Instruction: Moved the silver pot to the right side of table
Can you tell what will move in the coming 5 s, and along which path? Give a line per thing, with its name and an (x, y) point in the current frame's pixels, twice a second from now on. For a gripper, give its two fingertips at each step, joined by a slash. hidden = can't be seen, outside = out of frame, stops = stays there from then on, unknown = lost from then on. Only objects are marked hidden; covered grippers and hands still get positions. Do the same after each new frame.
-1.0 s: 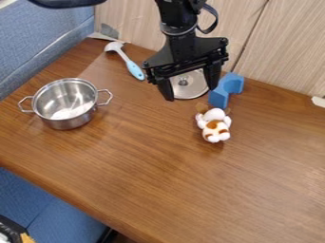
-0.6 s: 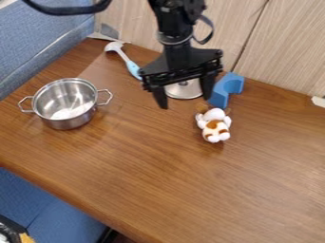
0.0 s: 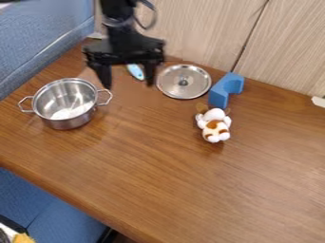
silver pot: (66, 103) (66, 103) (66, 103) (64, 107) (63, 111) (64, 109) (85, 114) (133, 136) (181, 158) (177, 172) (177, 175)
black robot gripper: (108, 89)/(150, 86) (77, 91)/(116, 91) (80, 109)/(117, 112) (84, 110)/(109, 113) (88, 112)/(101, 115) (90, 108)/(98, 110) (111, 114)/(119, 117) (161, 145)/(170, 148) (211, 175)/(220, 180) (204, 191)/(212, 196) (196, 186)/(221, 200)

